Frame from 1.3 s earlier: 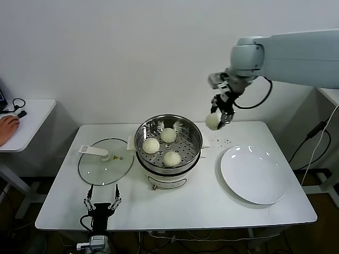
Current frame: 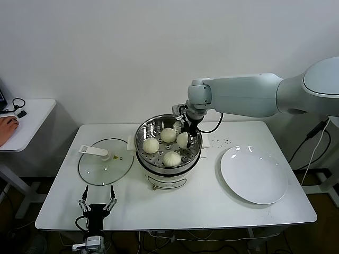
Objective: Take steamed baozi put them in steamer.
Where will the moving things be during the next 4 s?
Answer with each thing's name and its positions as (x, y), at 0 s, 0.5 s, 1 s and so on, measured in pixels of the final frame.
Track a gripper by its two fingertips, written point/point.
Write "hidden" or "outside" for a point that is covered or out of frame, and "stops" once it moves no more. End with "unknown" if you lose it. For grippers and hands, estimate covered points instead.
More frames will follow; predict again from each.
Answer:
robot's right gripper: (182, 134)/(187, 146) (183, 129)/(189, 146) (188, 119)/(193, 137) (195, 102)/(195, 122) (204, 85)/(197, 105) (219, 81)/(203, 99) (235, 92)/(213, 101) (241, 133)/(220, 136) (242, 163)/(220, 165)

